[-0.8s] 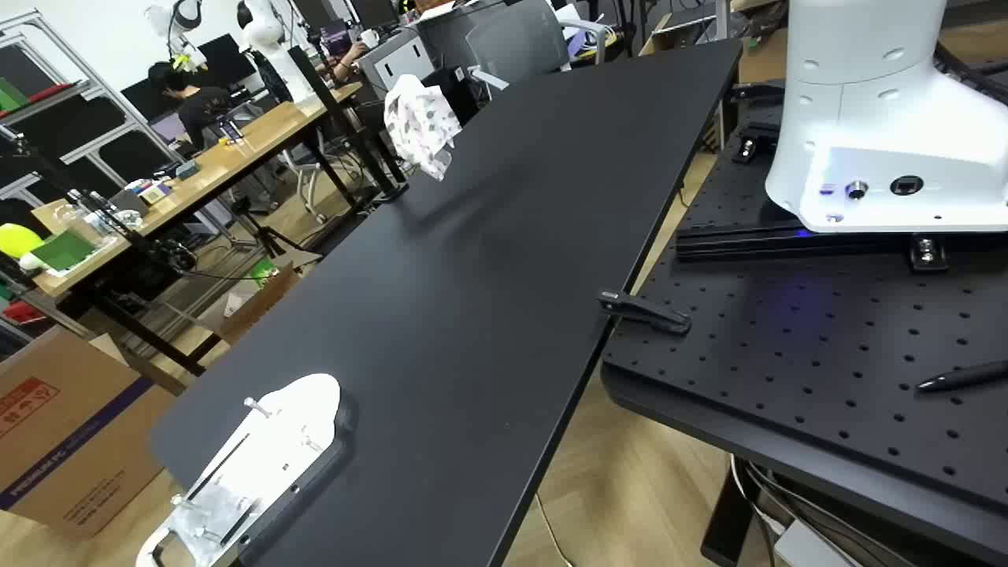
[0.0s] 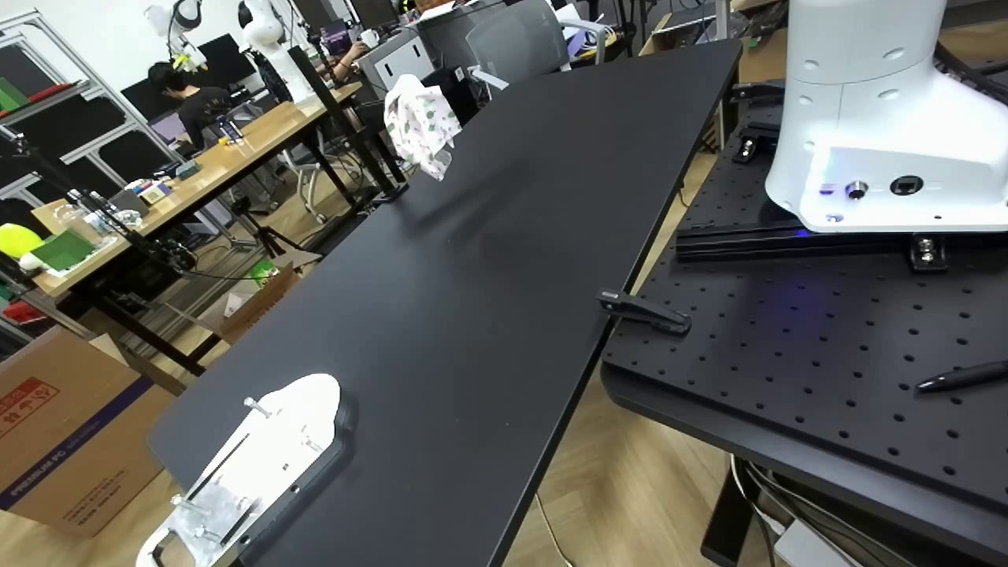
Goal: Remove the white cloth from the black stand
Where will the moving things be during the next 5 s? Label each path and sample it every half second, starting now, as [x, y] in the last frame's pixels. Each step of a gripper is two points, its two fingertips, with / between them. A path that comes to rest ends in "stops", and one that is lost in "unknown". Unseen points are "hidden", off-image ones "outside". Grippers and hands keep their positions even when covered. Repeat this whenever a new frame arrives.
white patterned cloth: [421, 123] [421, 123] [421, 123] [421, 123] [421, 123] [421, 123] [421, 124] [421, 126] [422, 122] [419, 115] [439, 104]
black robot gripper: outside outside outside outside outside [419, 60]/[445, 49] [401, 88]/[420, 76] [395, 95]/[404, 88] [394, 85]/[401, 81] [391, 64]/[397, 61] [401, 32]/[408, 29]

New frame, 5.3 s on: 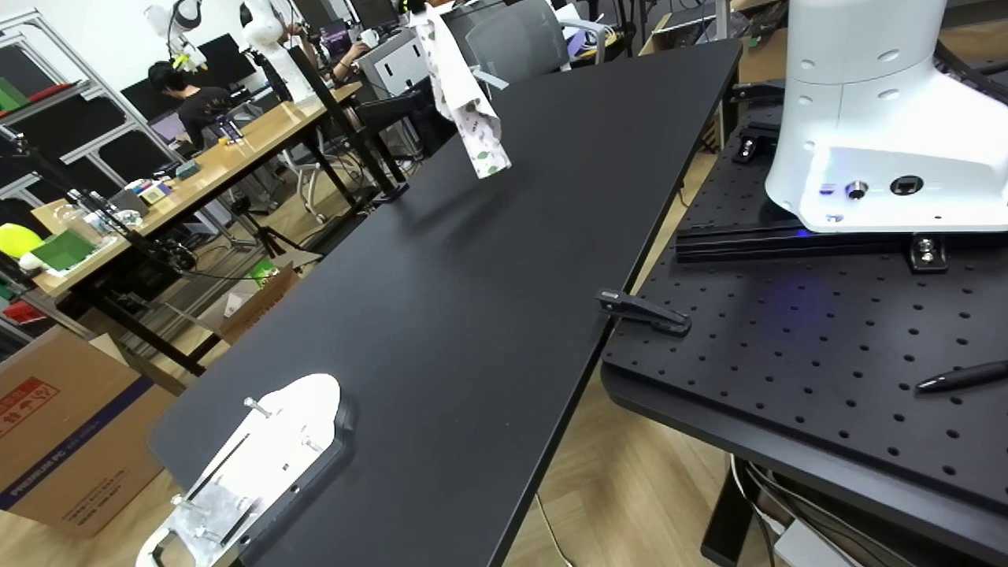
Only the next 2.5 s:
white patterned cloth: [463, 98] [504, 106] [536, 116] [563, 132] [576, 145] [576, 145]
black robot gripper: [414, 16]/[422, 13] [459, 20]/[467, 18] [505, 39]/[513, 36] [525, 52]/[539, 46] [514, 52]/[539, 43] [485, 43]/[521, 33]

